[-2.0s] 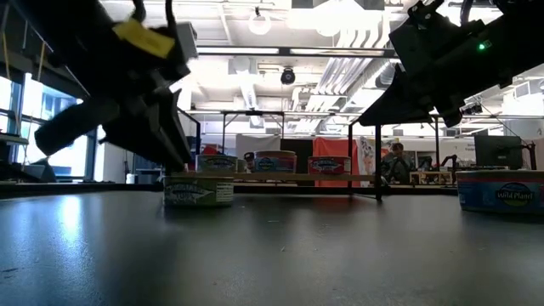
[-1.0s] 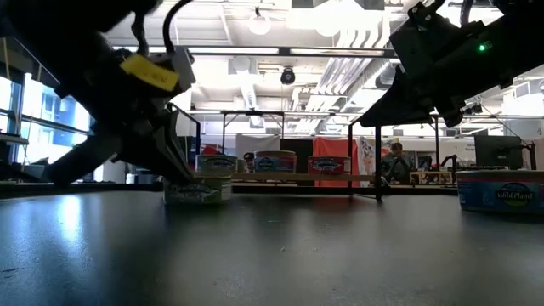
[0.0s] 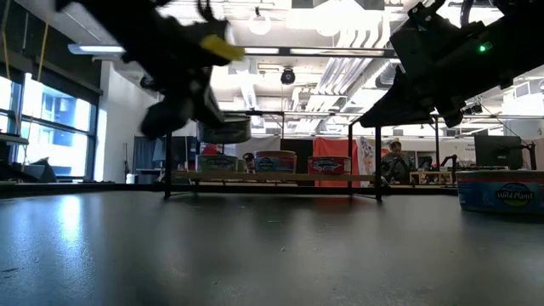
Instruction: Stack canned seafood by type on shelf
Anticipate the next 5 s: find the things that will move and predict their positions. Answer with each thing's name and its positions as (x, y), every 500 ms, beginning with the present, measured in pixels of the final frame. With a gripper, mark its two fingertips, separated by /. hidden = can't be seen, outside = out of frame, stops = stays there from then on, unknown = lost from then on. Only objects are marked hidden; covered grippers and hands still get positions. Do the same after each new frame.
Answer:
green tuna can: (224, 130) (238, 134) (234, 141) (231, 148) (231, 151) stops
left gripper: (218, 127)/(224, 121) (232, 133)/(241, 129) (230, 140)/(238, 137) (228, 147)/(236, 144) (228, 150)/(236, 146) (231, 146)/(238, 144) (229, 141)/(236, 139) (219, 113)/(225, 110) (195, 94)/(200, 90) (150, 87)/(154, 83) (104, 81)/(109, 76)

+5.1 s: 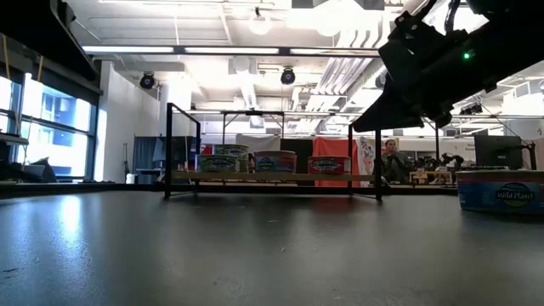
blue Wild Planet can: (506, 191) (506, 191) (506, 191) (506, 191) (383, 192) (279, 190) (279, 190) (278, 189) (265, 176) (275, 123) (296, 138)
left gripper: (95, 80)/(99, 75) (116, 94)/(121, 88) (156, 123)/(162, 116) (180, 116)/(185, 108) (180, 114)/(185, 106) (195, 116)/(201, 108) (255, 140)/(264, 130) (254, 181)/(268, 165) (250, 162)/(256, 151) (266, 91)/(273, 83) (296, 54)/(301, 48)
right gripper: (355, 133)/(351, 125) (363, 121)/(359, 113) (399, 105)/(395, 96) (484, 173)/(478, 168) (371, 165)/(365, 159) (285, 135)/(280, 126) (332, 121)/(327, 113) (339, 126)/(333, 118) (365, 80)/(360, 71) (366, 85)/(361, 76) (360, 91)/(355, 82)

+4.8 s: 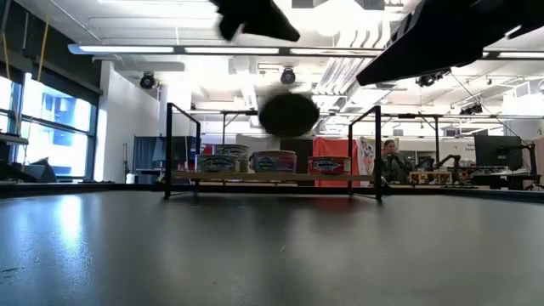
blue Wild Planet can: (289, 115) (306, 173) (318, 173) (333, 174) (346, 173) (333, 107) (281, 2) hidden hidden hidden (269, 168)
left gripper: (295, 42)/(300, 36) (298, 72)/(303, 67) (319, 82)/(325, 76) (336, 141)/(340, 135) (343, 165)/(340, 158) (323, 107)/(318, 102) (272, 0)/(270, 2) outside outside outside (273, 129)/(279, 121)
right gripper: (360, 86)/(355, 77) (359, 99)/(354, 89) (369, 116)/(364, 108) (369, 116)/(364, 108) (382, 111)/(377, 102) (423, 126)/(418, 119) (382, 86)/(378, 81) (319, 12)/(315, 12) (306, 75)/(305, 71) (293, 137)/(296, 130) (284, 169)/(287, 161)

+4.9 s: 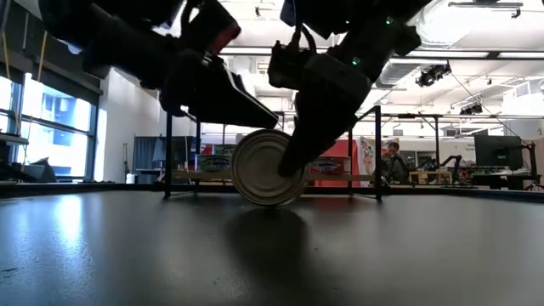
blue Wild Planet can: (269, 167) (266, 172) (237, 187) (247, 186) (257, 185) (270, 186) (278, 188) (278, 187) (277, 184) (278, 184) (282, 188)
left gripper: (273, 128)/(279, 119) (271, 133)/(278, 128) (230, 127)/(245, 121) (241, 151)/(252, 143) (252, 175)/(259, 166) (264, 159)/(270, 151) (276, 154)/(283, 144) (278, 171)/(287, 157) (269, 175)/(275, 164) (267, 158)/(272, 150) (274, 131)/(280, 125)
right gripper: (283, 174)/(288, 166) (286, 148)/(282, 140) (325, 143)/(319, 136) (346, 122)/(341, 115) (368, 102)/(363, 94) (379, 92)/(373, 85) (383, 88)/(377, 82) stops

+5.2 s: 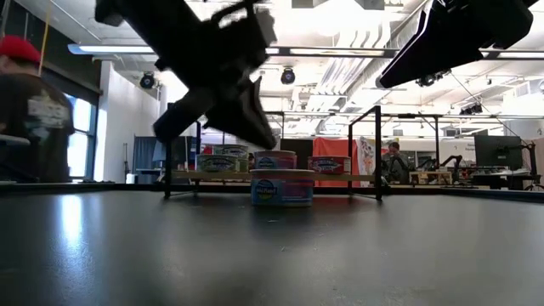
blue Wild Planet can: (282, 188) (290, 188) (285, 181) (285, 172) (281, 188) (282, 183) (284, 171) (286, 159) (283, 165) (276, 183) (275, 187)
left gripper: (269, 150)/(276, 144) (279, 189)/(280, 173) (268, 181)/(271, 171) (270, 141)/(276, 134) (267, 136)/(275, 130) (258, 160)/(269, 152) (262, 154)/(270, 147) (266, 149)/(272, 141) (269, 133)/(273, 126) (270, 111)/(276, 105) (258, 138)/(263, 132)
right gripper: (383, 89)/(377, 82) (383, 89)/(377, 82) (383, 89)/(377, 82) (383, 89)/(377, 82) (384, 90)/(377, 82) (385, 90)/(378, 82) (385, 90)/(379, 82) (386, 90)/(379, 82) (386, 90)/(379, 82) (386, 90)/(379, 82) (353, 131)/(347, 124)

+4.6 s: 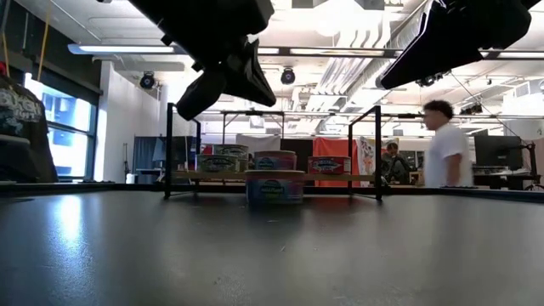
blue Wild Planet can: (275, 187) (275, 187) (275, 187) (266, 187) (278, 170) (286, 150) (284, 134) (272, 134) (255, 143) (247, 151) (246, 153)
green tuna can: (217, 164) hidden hidden (217, 164) (217, 164) (217, 164) (217, 164) (217, 164) (216, 164) (204, 163) (201, 163)
left gripper: (270, 107)/(276, 101) (255, 146)/(260, 140) (239, 184)/(244, 179) (235, 191)/(239, 184) (252, 163)/(257, 158) (259, 148)/(264, 143) (258, 137)/(262, 132) (258, 129)/(262, 125) (265, 128)/(270, 124) (266, 113)/(271, 109) (242, 112)/(246, 109)
right gripper: (386, 90)/(379, 82) (345, 141)/(340, 134) (304, 192)/(300, 185) (282, 201)/(280, 194) (294, 193)/(291, 186) (304, 166)/(300, 159) (301, 144)/(298, 138) (289, 135)/(283, 129) (282, 121)/(270, 115) (283, 121)/(271, 116) (282, 111)/(272, 106)

